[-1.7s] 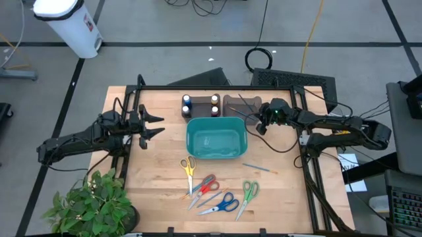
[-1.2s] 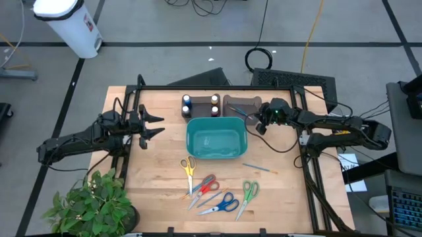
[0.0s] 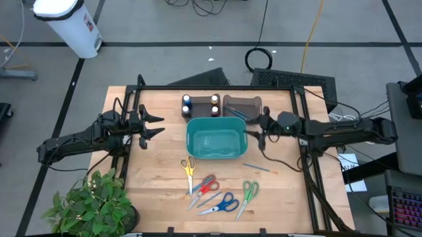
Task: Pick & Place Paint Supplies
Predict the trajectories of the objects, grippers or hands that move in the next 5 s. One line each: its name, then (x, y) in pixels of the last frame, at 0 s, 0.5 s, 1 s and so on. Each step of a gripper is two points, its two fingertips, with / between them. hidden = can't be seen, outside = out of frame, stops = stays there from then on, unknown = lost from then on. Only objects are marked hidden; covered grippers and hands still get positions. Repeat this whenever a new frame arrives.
robot's right gripper: (244, 130)/(245, 122) (246, 156)/(244, 147) (246, 158)/(244, 149) (265, 168)/(265, 161) (275, 174)/(276, 167) (275, 174)/(276, 169) (275, 173)/(275, 171) stops

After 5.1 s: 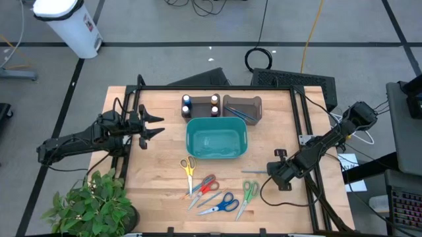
blue paintbrush: (259, 172) (260, 174) (251, 176) (242, 177) (235, 178) (233, 177) (232, 170) (231, 162) (229, 152) (228, 142) (228, 132)
robot's right gripper: (275, 173)/(275, 173) (275, 175)/(275, 175) (269, 177)/(269, 177) (255, 177)/(255, 177) (246, 177)/(246, 177) (243, 179)/(243, 179) (242, 178)/(242, 178) (237, 167)/(237, 167) (234, 157)/(234, 157) (232, 146)/(232, 146) (231, 138)/(231, 138)

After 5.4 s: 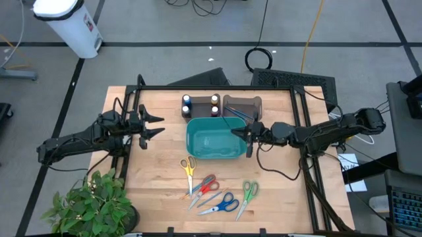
blue paintbrush: (228, 124) (229, 114) (230, 104) (232, 100) (235, 98) (238, 96) (239, 97) (241, 98) (243, 100) (243, 101) (242, 105)
robot's right gripper: (231, 130)/(231, 130) (232, 120)/(232, 120) (235, 111)/(235, 111) (237, 106)/(237, 106) (239, 103)/(239, 103) (244, 104)/(244, 104) (248, 109)/(248, 109) (251, 112)/(251, 112) (255, 109)/(255, 109) (258, 108)/(258, 108) (256, 112)/(256, 112)

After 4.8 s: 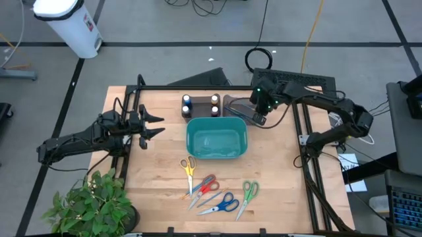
blue paintbrush: (243, 103) (241, 107) (241, 109) (241, 109) (241, 109) (241, 111) stops
robot's right gripper: (256, 110)/(256, 110) (255, 113)/(255, 113) (255, 114)/(255, 114) (255, 115)/(255, 115) (254, 114)/(254, 114) (253, 115)/(254, 113) (252, 115)/(254, 111) (256, 106)/(258, 102) (254, 114)/(255, 111) (249, 134)/(250, 131) (251, 158)/(250, 155)

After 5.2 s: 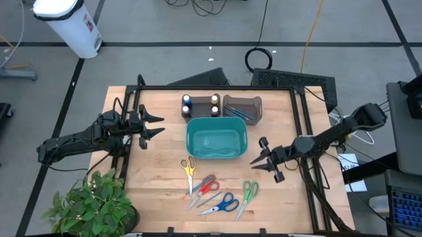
green scissors: (248, 197) (248, 197) (248, 197) (248, 197) (247, 197) (251, 196) (252, 188) (251, 188) (252, 187) (254, 186) (256, 185)
robot's right gripper: (251, 167)/(250, 164) (237, 199)/(234, 193) (250, 198)/(250, 190) (256, 187)/(257, 181) (255, 187)/(256, 182) (264, 172)/(264, 172) (248, 168)/(248, 166) (247, 172)/(248, 166) (251, 176)/(252, 167) (251, 172)/(253, 167) (249, 169)/(249, 168)

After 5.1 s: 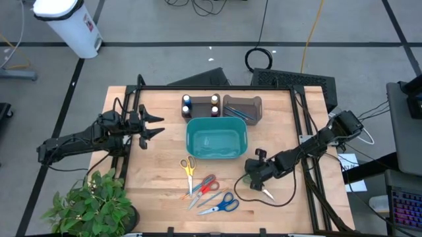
green scissors: (256, 185) (248, 181) (241, 176) (233, 168) (228, 154) (218, 139) (217, 134) (220, 137) (219, 140) (217, 142) (214, 144)
robot's right gripper: (247, 169)/(247, 169) (238, 168)/(238, 168) (231, 164)/(231, 164) (223, 156)/(223, 156) (220, 142)/(220, 141) (210, 127)/(210, 127) (210, 123)/(210, 122) (213, 127)/(213, 126) (209, 133)/(209, 132) (208, 133)/(208, 131) (206, 133)/(205, 127)

